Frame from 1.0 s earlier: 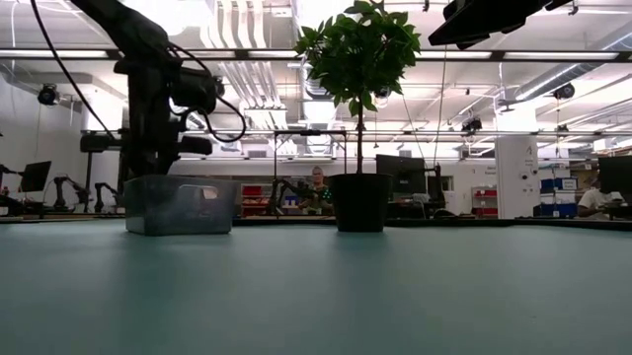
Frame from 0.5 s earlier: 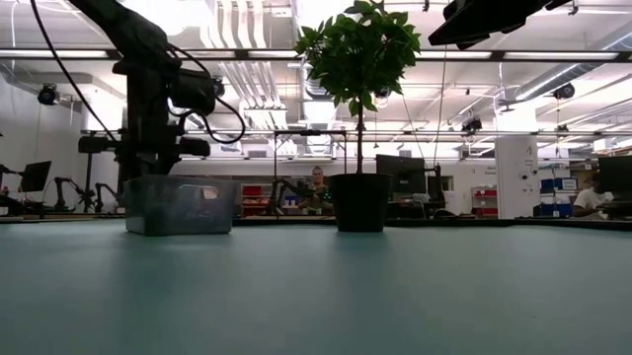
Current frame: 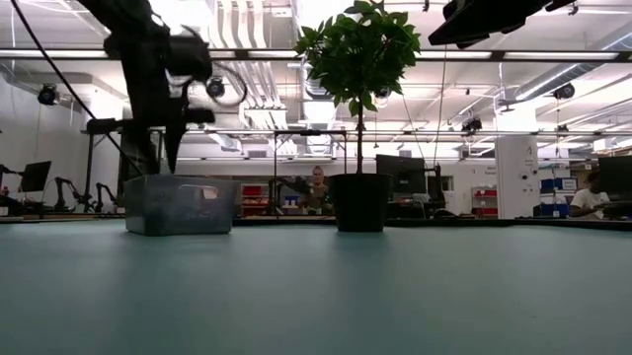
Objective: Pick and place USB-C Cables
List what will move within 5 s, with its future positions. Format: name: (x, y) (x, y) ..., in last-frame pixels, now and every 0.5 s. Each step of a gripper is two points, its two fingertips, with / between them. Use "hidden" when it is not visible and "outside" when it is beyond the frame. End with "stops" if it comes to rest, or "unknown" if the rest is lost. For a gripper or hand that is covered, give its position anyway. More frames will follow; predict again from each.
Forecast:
left gripper: (155, 180)/(172, 175) (202, 112)/(214, 105) (205, 78)/(214, 69) (174, 80)/(179, 73) (155, 81)/(159, 75) (147, 81)/(150, 76) (141, 79)/(145, 74) stops
right gripper: (431, 44)/(428, 38) (428, 45)/(425, 39) (429, 51)/(426, 45) (441, 60)/(438, 55) (462, 65)/(460, 60) (492, 43)/(490, 38) (497, 58)/(495, 54) (495, 82)/(492, 78) (491, 95)/(488, 91) stops

